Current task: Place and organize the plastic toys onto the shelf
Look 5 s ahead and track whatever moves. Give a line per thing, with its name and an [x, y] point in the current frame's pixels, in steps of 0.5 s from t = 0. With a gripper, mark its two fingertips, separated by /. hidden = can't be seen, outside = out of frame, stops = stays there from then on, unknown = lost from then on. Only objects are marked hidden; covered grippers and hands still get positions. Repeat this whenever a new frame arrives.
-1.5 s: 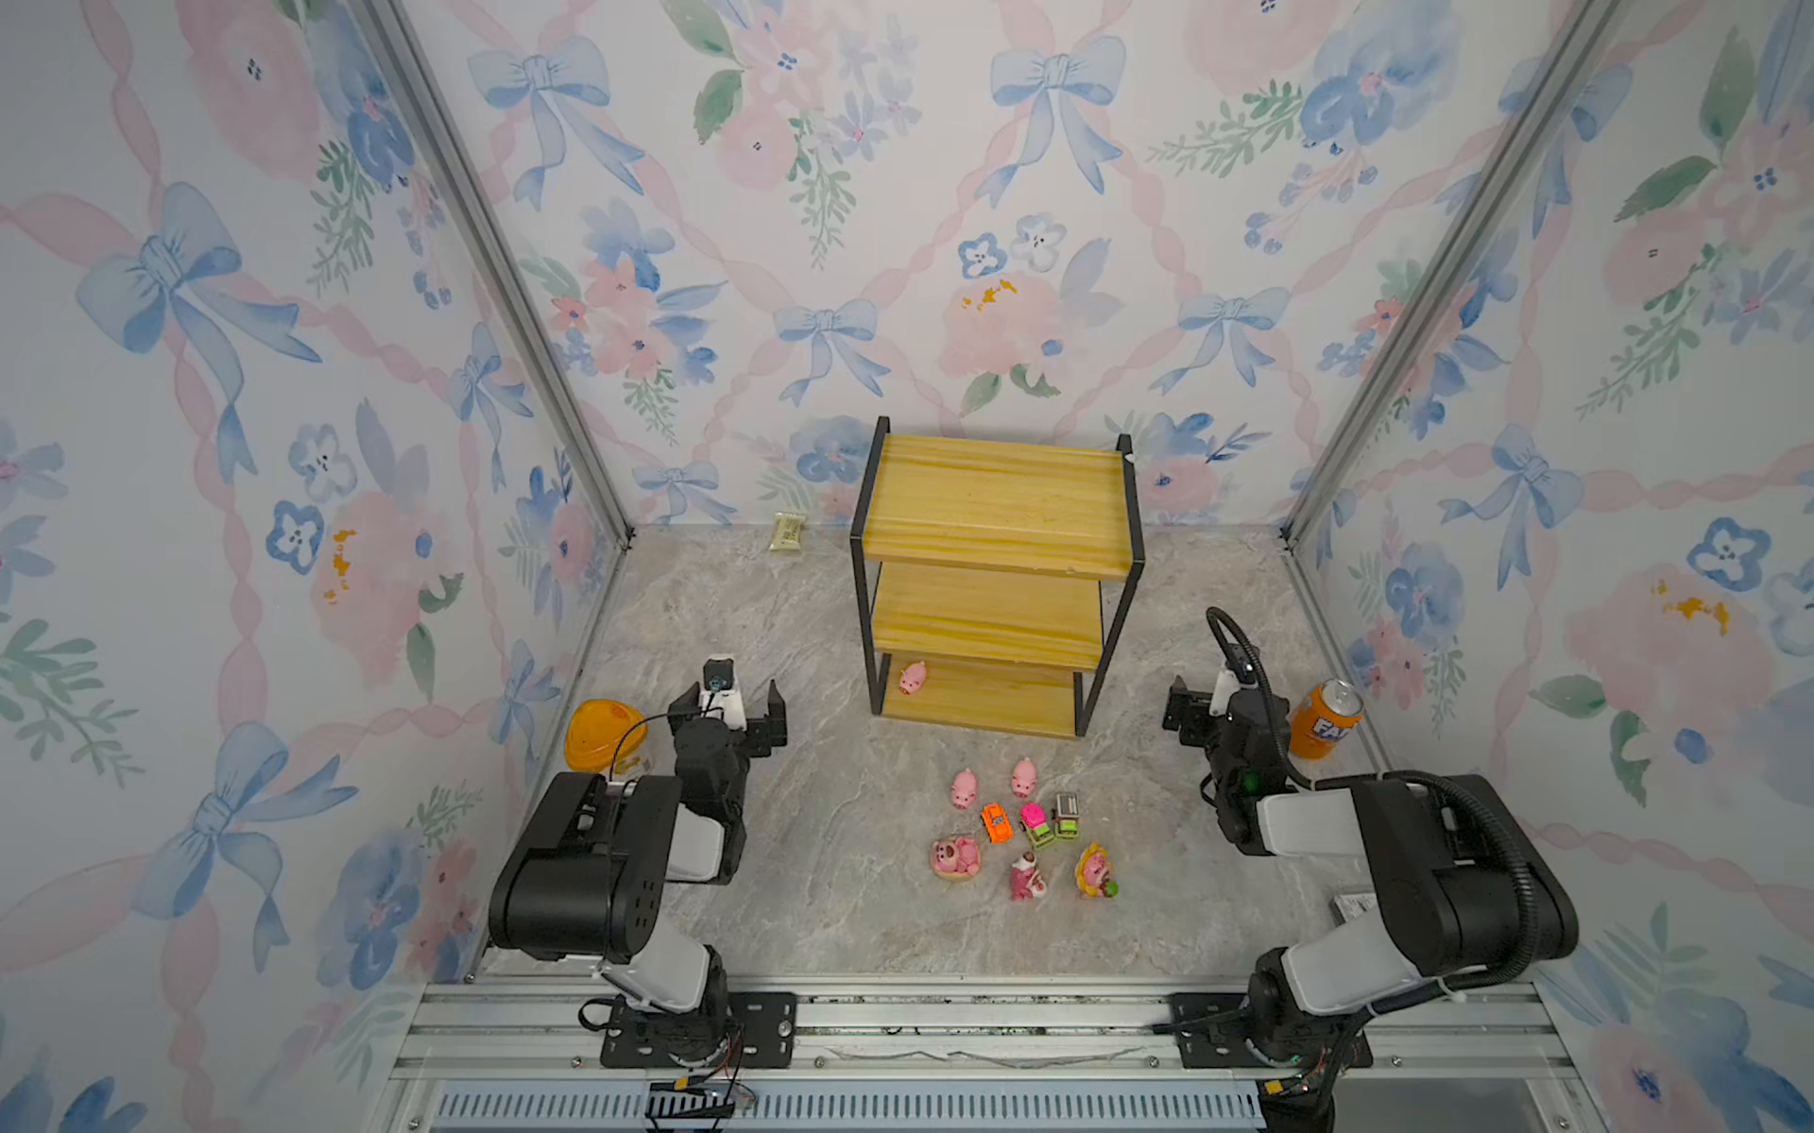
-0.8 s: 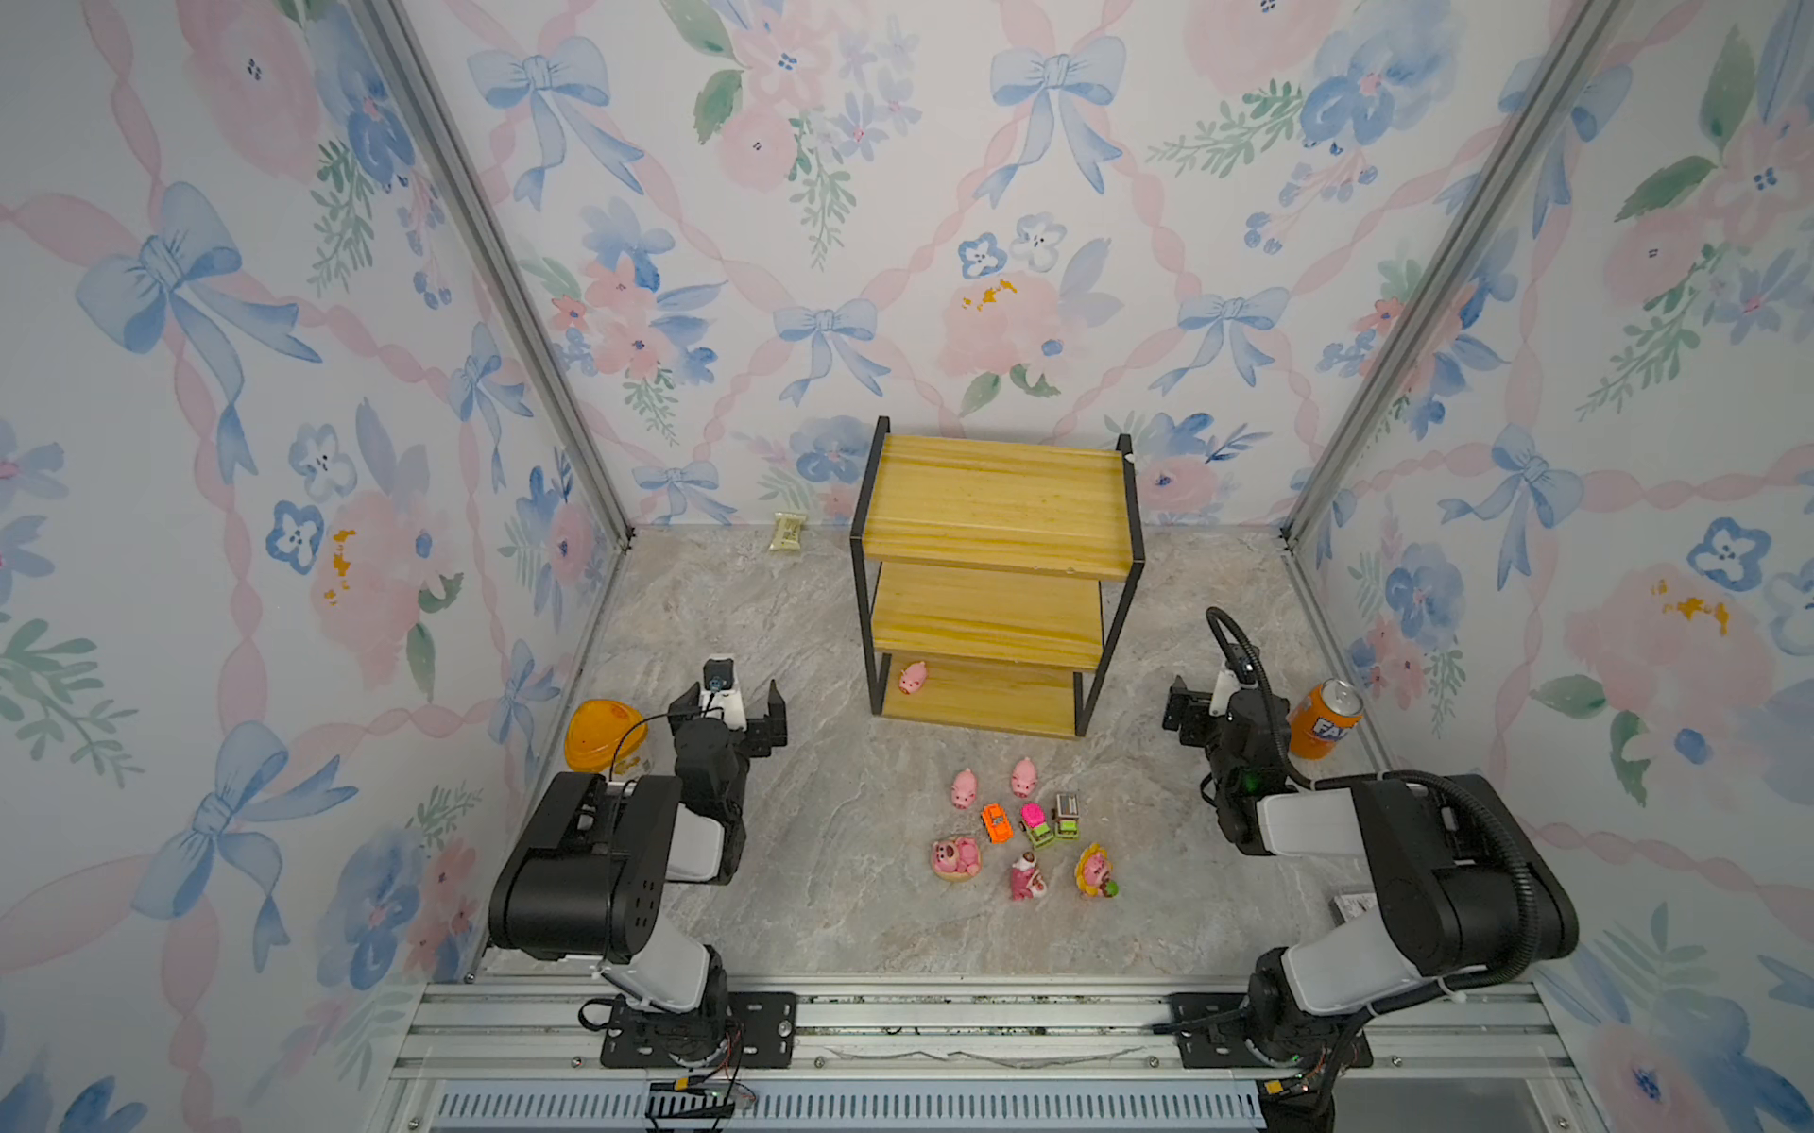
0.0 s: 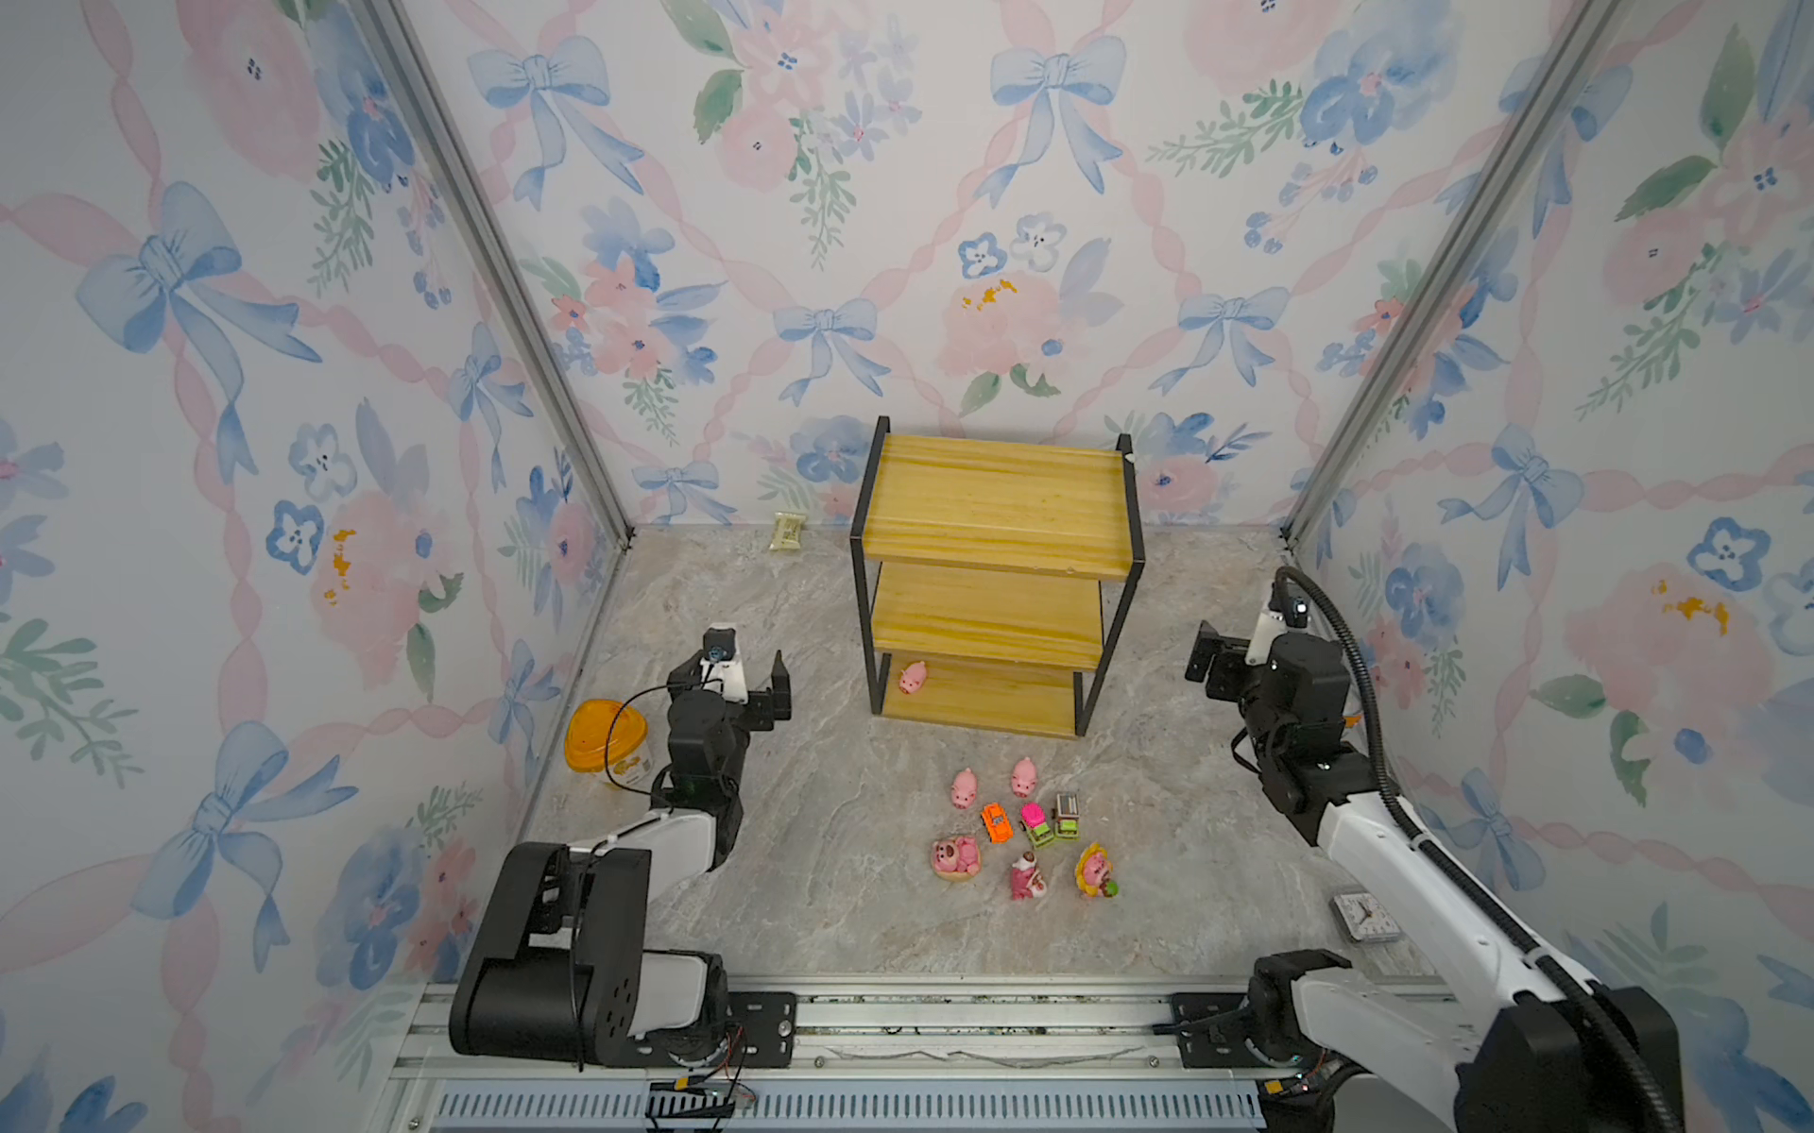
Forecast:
robot's left gripper: [707, 655]/[778, 658] [803, 673]/[874, 699] [837, 758]/[902, 791] [872, 808]/[926, 851] [916, 809]/[961, 865] [936, 829]/[970, 880] [938, 838]/[969, 888] [953, 835]/[980, 885] stops
robot's right gripper: [1201, 627]/[1282, 638] [1115, 745]/[1191, 743] [1101, 774]/[1174, 774] [1091, 780]/[1160, 774] [1093, 778]/[1161, 768] [1080, 796]/[1143, 780] [1059, 821]/[1117, 797] stops

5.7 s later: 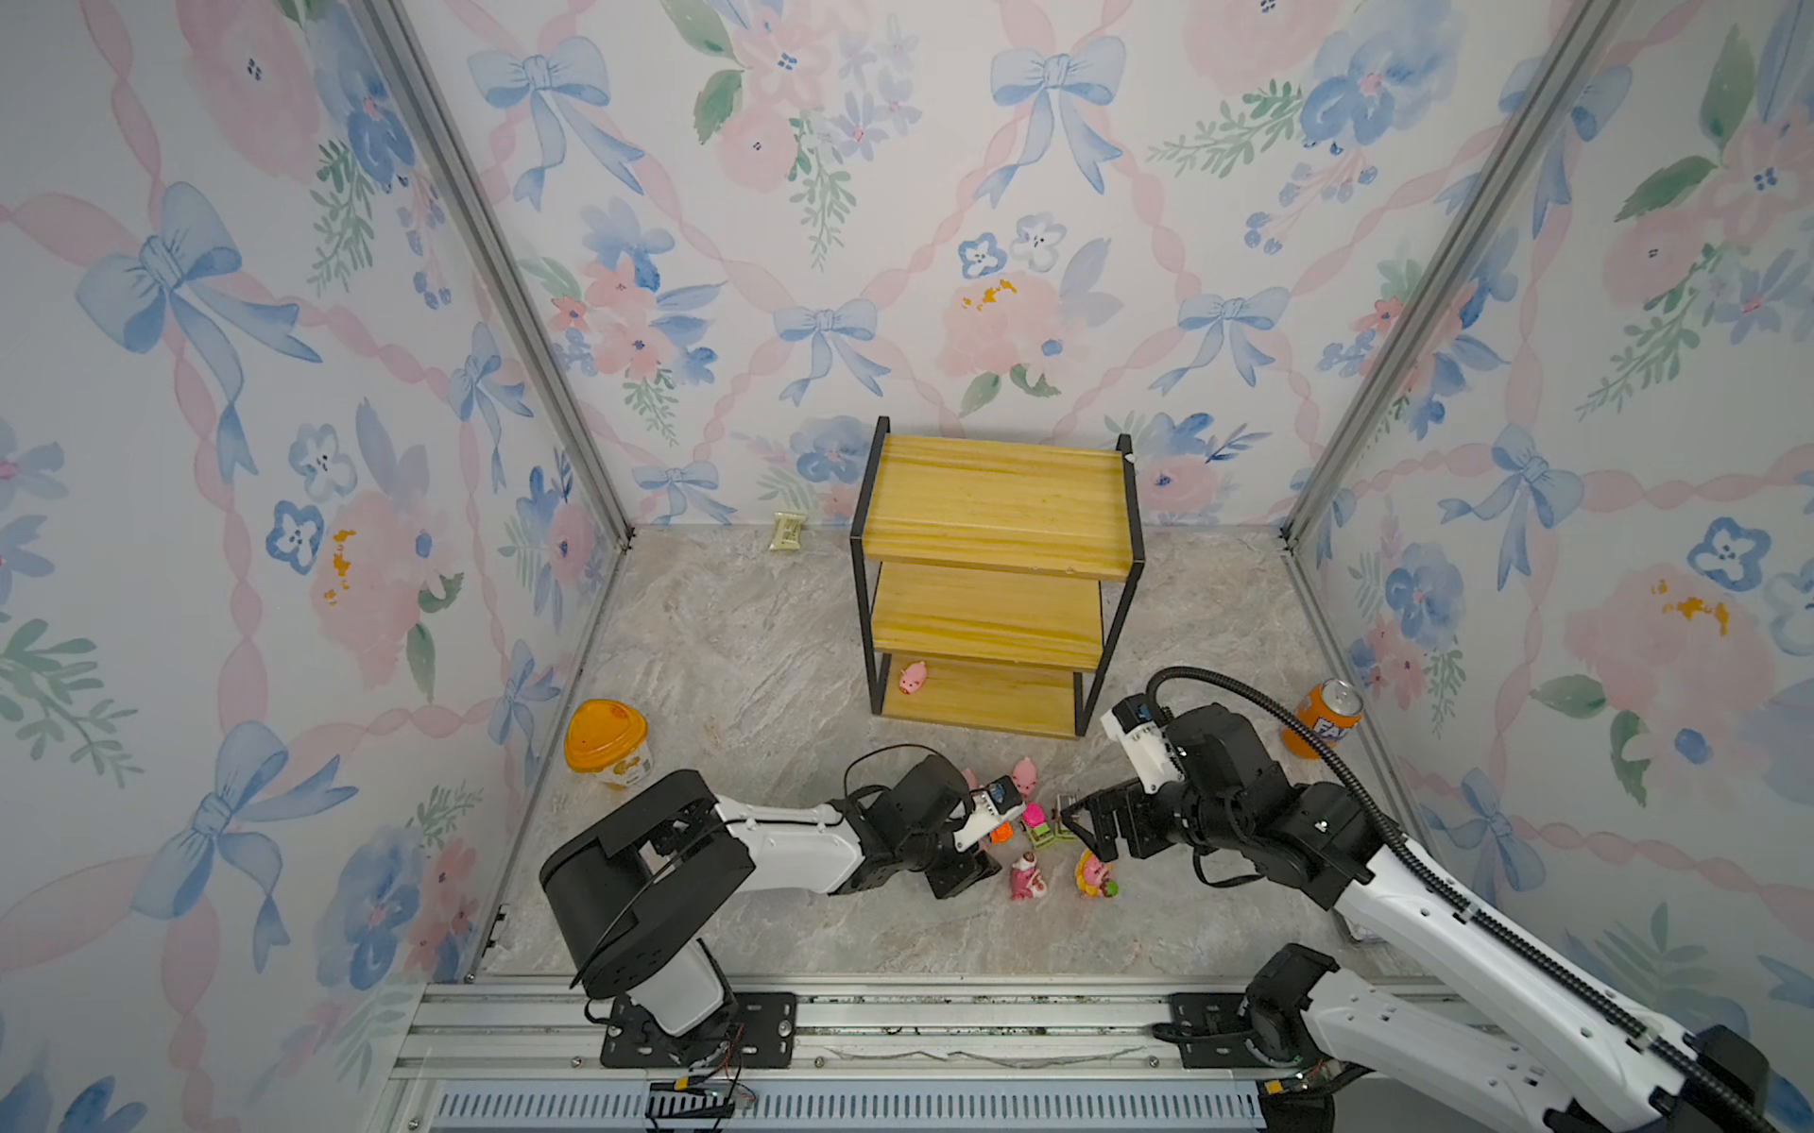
robot's left gripper: [976, 834]/[993, 868] [975, 833]/[993, 865] [964, 838]/[983, 869] [973, 821]/[993, 852] [965, 833]/[984, 862] [965, 844]/[985, 871] [964, 840]/[985, 866] [963, 841]/[984, 867] [965, 833]/[986, 859] [992, 766]/[1016, 793] [1012, 667]/[1040, 697]

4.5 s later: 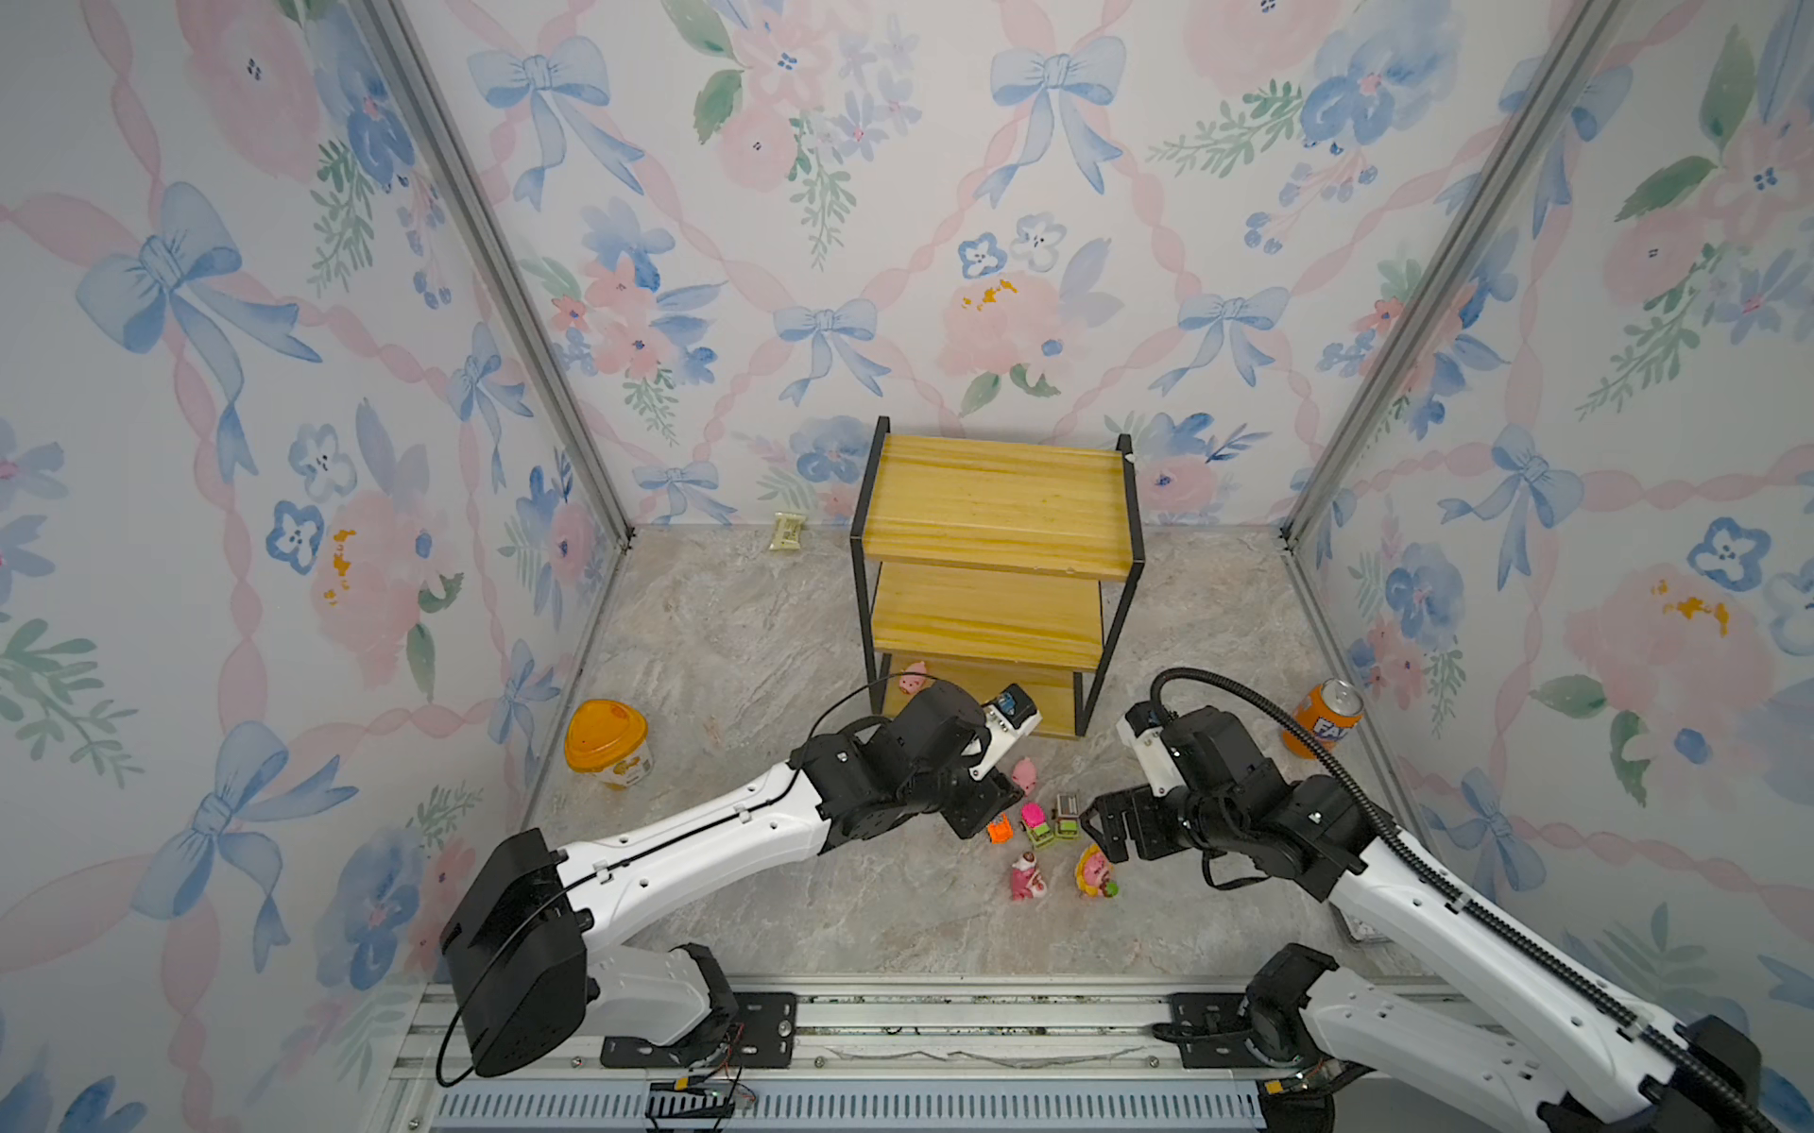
robot's left gripper: [992, 766]/[1016, 793] [1012, 667]/[1040, 697] [1014, 543]/[1047, 574] [952, 466]/[986, 493] [949, 453]/[980, 478] [974, 464]/[1002, 490] [990, 464]/[1017, 491] [996, 465]/[1022, 492] [996, 465]/[1023, 493] [998, 465]/[1025, 494] [1000, 469]/[1035, 508]

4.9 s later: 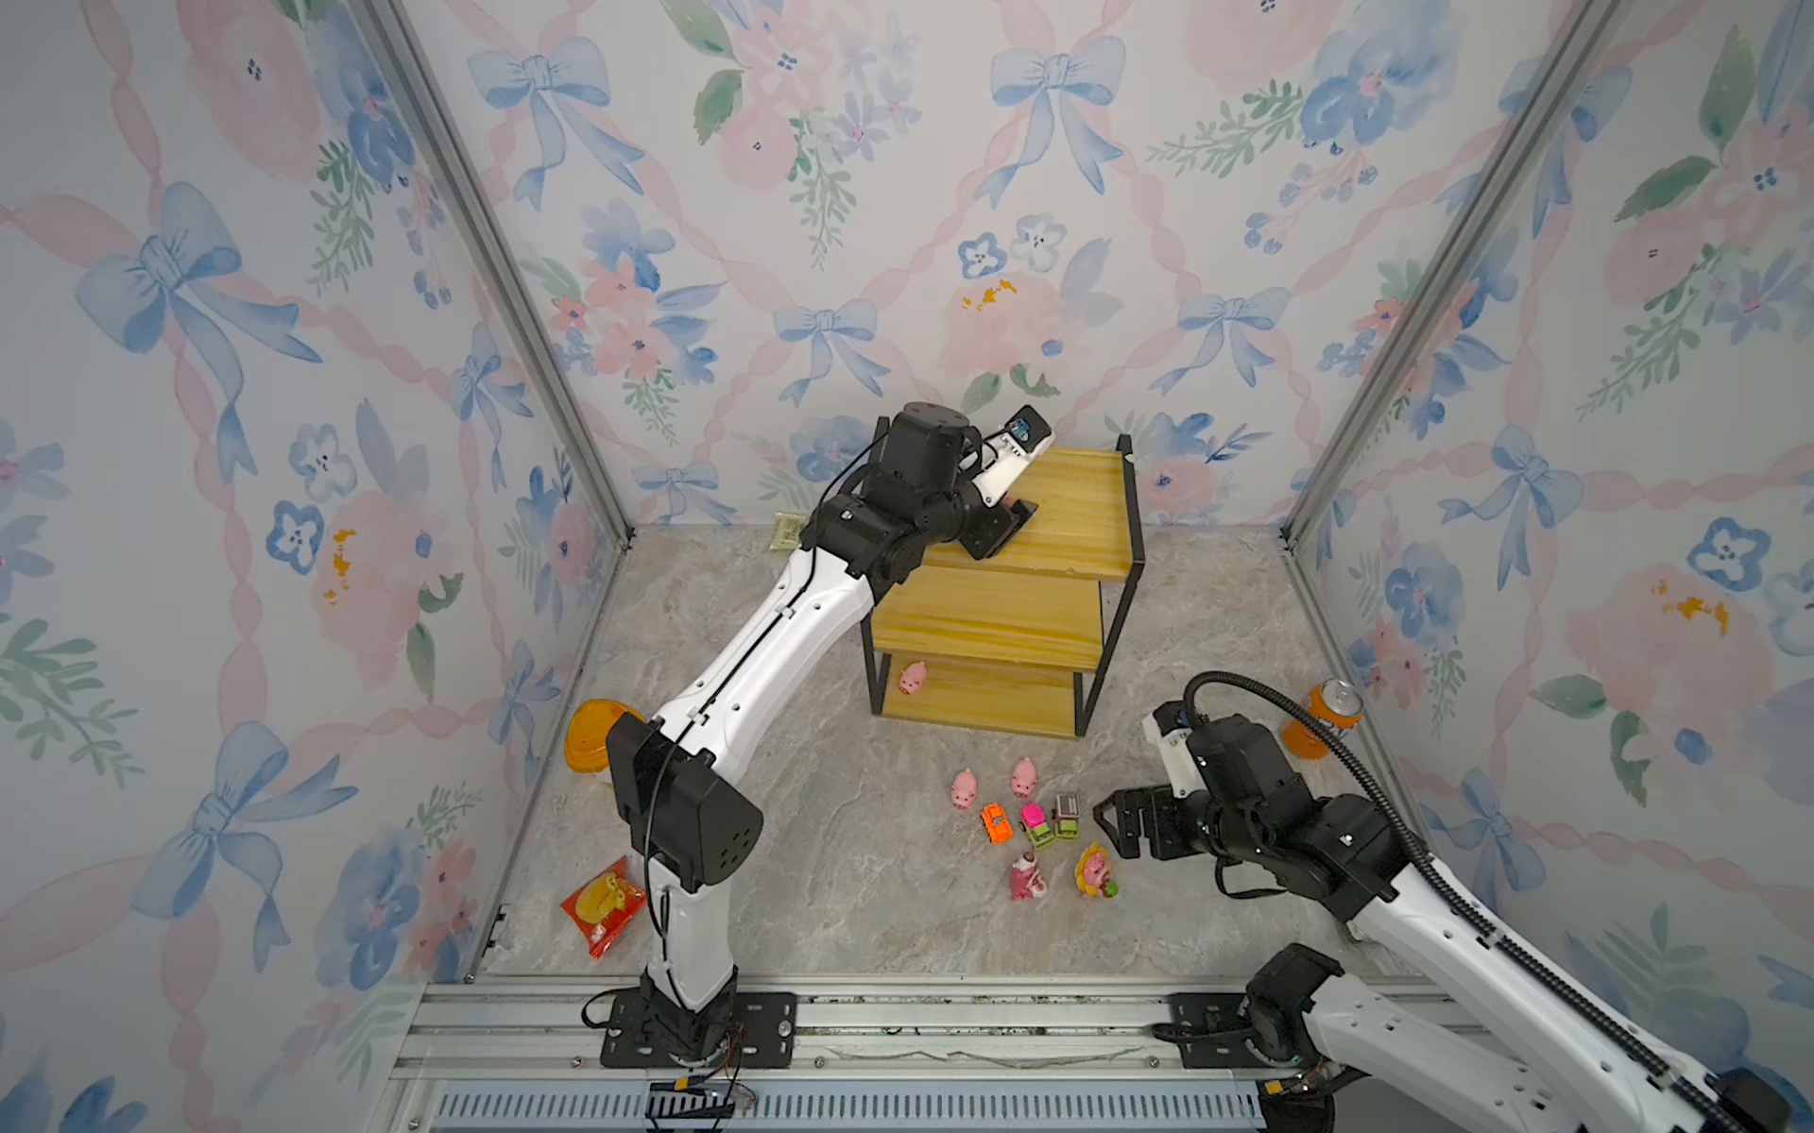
robot's left gripper: [1001, 471]/[1034, 509] [1004, 457]/[1043, 503] [989, 435]/[1034, 489] [965, 533]/[1009, 597] [954, 734]/[991, 789] [985, 803]/[1009, 864] [1006, 824]/[1019, 882] [1015, 847]/[1022, 905] [1026, 843]/[1031, 899] [1032, 850]/[1035, 903] [1030, 861]/[1033, 904]

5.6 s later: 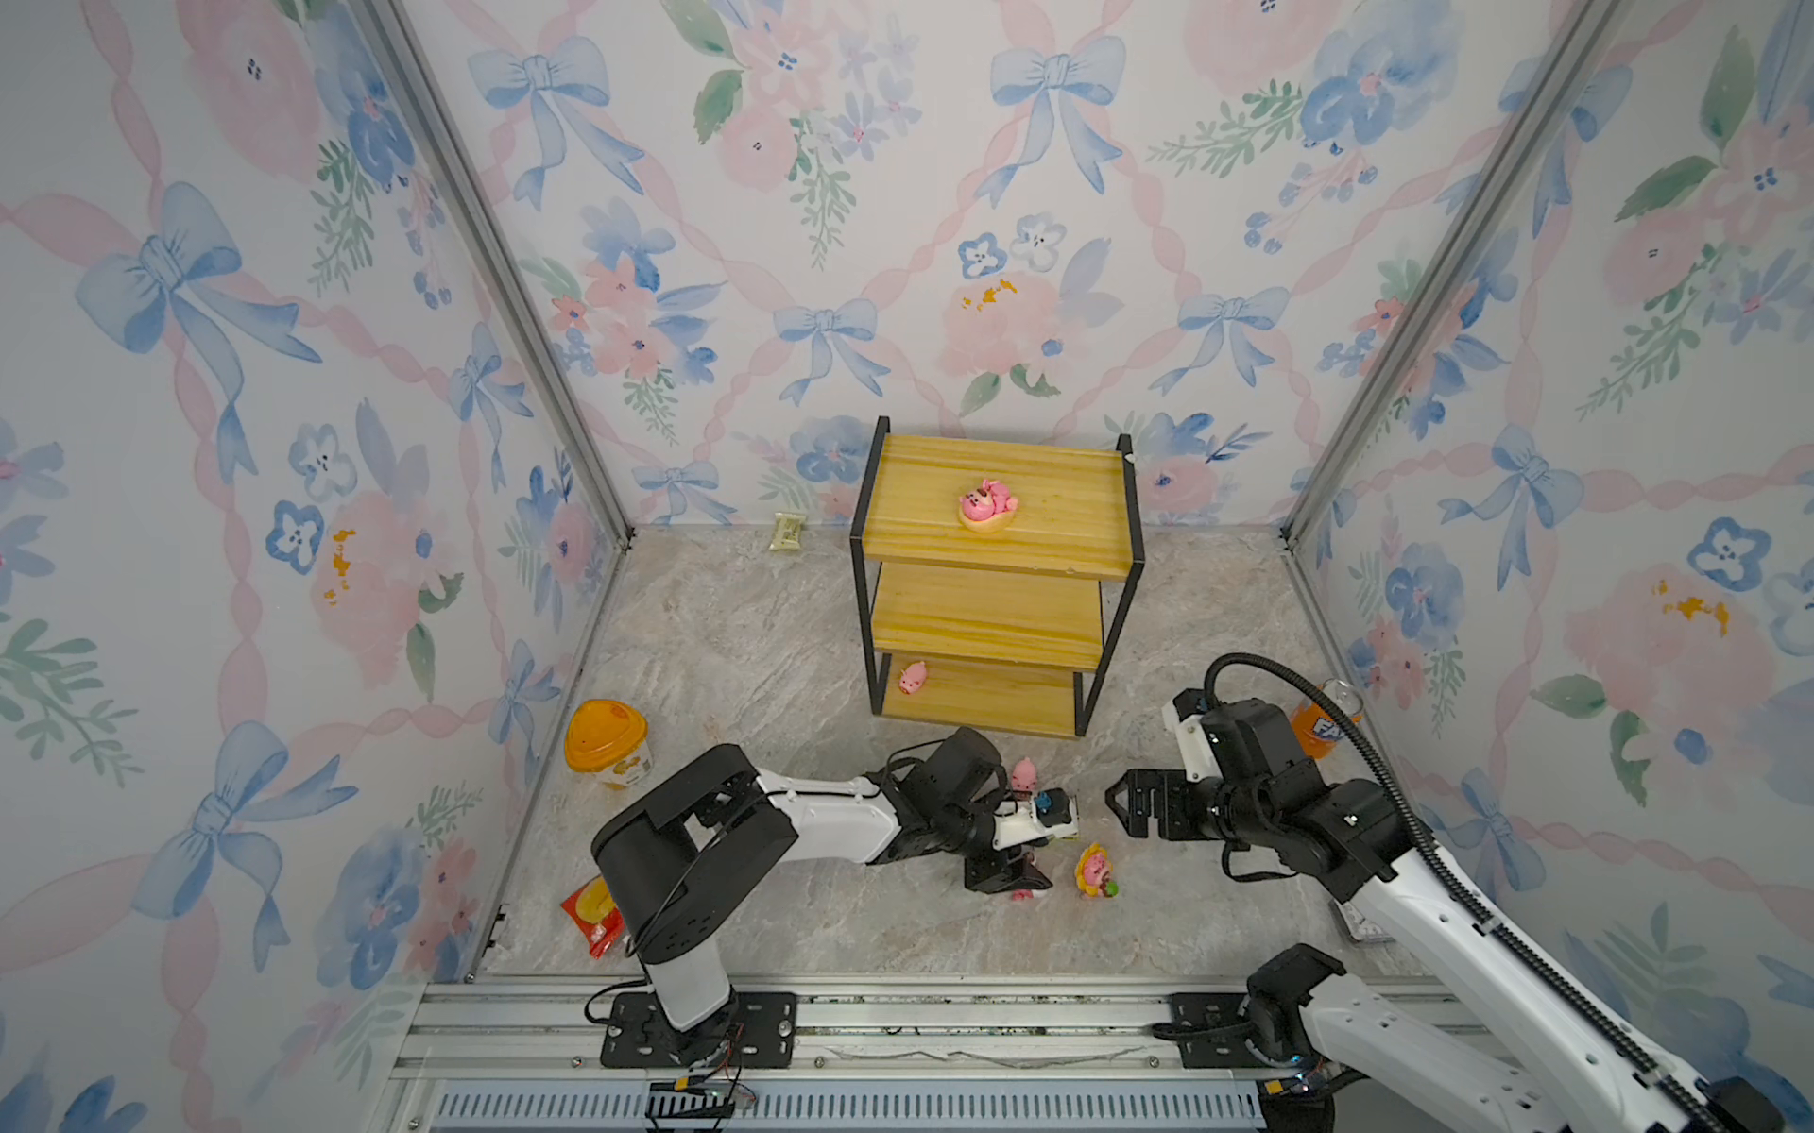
pink and white bear figurine: [1026, 878] [1026, 878] [1026, 878] [1031, 869] [1028, 860] [1027, 845] [1028, 818] [1006, 741] [966, 630] [931, 535] [913, 508]
robot's left gripper: [1044, 848]/[1047, 887] [1035, 856]/[1038, 894] [1030, 862]/[1033, 896] [1030, 859]/[1035, 884] [1028, 842]/[1038, 864] [1021, 839]/[1032, 862] [1018, 822]/[1030, 844] [1024, 708]/[1040, 730] [994, 579]/[1015, 599] [911, 500]/[936, 518] [899, 490]/[922, 507]

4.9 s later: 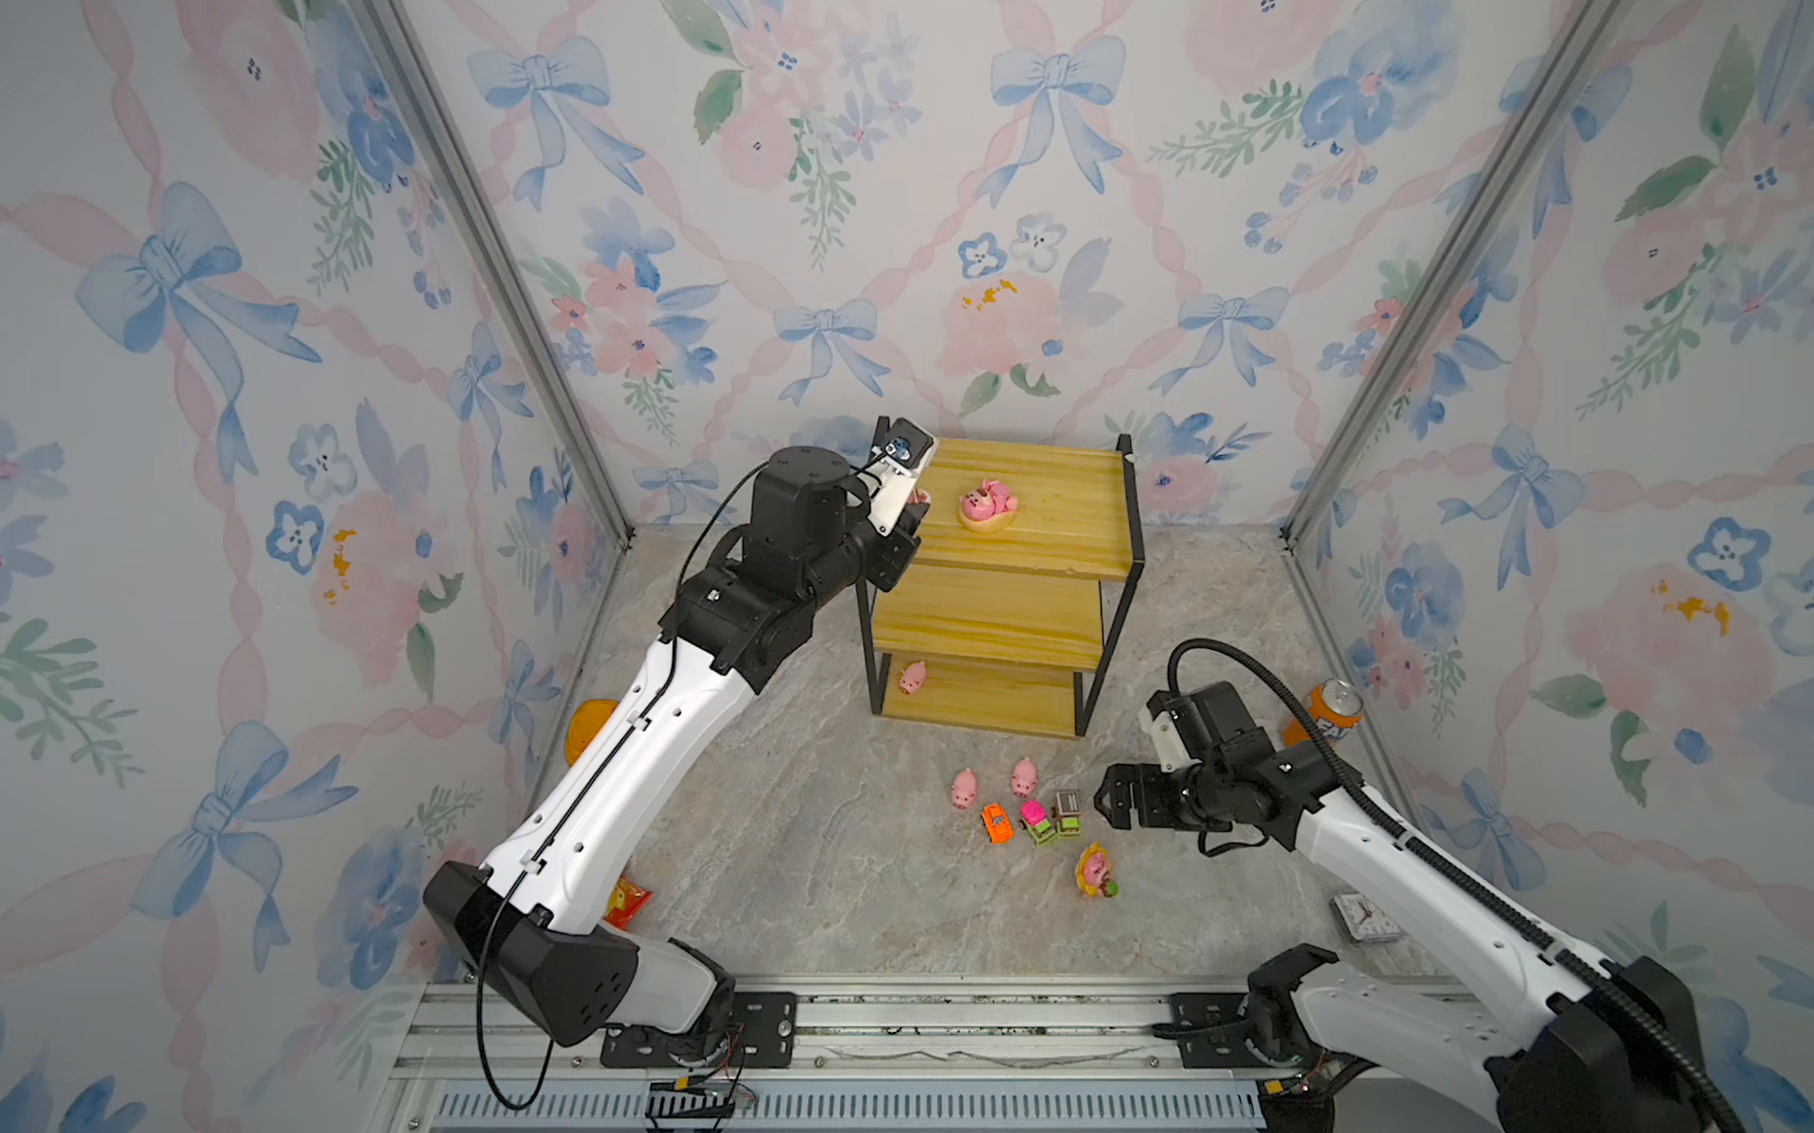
pink and white bear figurine: [913, 510] [916, 499] [921, 503] [918, 498] [919, 496] [922, 499] [927, 499] [936, 493] stops

